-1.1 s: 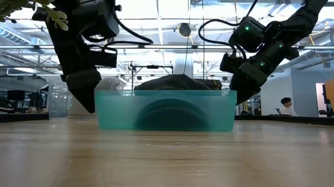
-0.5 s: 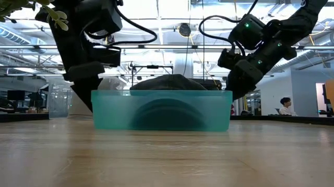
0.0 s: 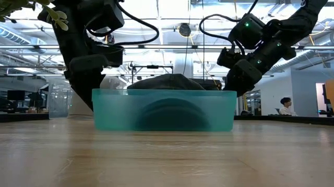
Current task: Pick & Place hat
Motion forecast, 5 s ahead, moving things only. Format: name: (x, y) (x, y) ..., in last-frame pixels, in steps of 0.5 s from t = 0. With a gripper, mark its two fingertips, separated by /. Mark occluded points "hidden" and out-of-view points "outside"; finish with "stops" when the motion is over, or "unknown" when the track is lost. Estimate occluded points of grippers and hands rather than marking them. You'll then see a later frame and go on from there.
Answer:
robot's left gripper: (98, 113)/(100, 113) (106, 107)/(108, 109) (106, 109)/(109, 110) (110, 107)/(112, 108) (108, 109)/(110, 109) (107, 109)/(109, 110) (85, 111)/(87, 115) (70, 85)/(71, 93) (95, 44)/(96, 44) (87, 27)/(87, 26) (74, 24)/(74, 24)
robot's right gripper: (215, 106)/(215, 107) (216, 107)/(216, 108) (218, 108)/(217, 108) (219, 109)/(219, 110) (220, 110)/(219, 110) (220, 110)/(219, 110) (223, 112)/(223, 113) (237, 98)/(236, 99) (240, 65)/(240, 66) (247, 66)/(246, 68) (249, 70)/(249, 72)

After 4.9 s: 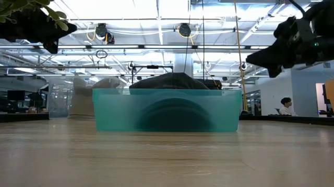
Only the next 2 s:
robot's left gripper: (77, 27)/(77, 27) (70, 17)/(70, 16) (71, 16)/(70, 15) (82, 40)/(82, 39) (86, 44)/(84, 43)
robot's right gripper: (249, 72)/(249, 73) (250, 73)/(249, 74) (250, 72)/(249, 73) (255, 68)/(253, 69) (255, 68)/(253, 69)

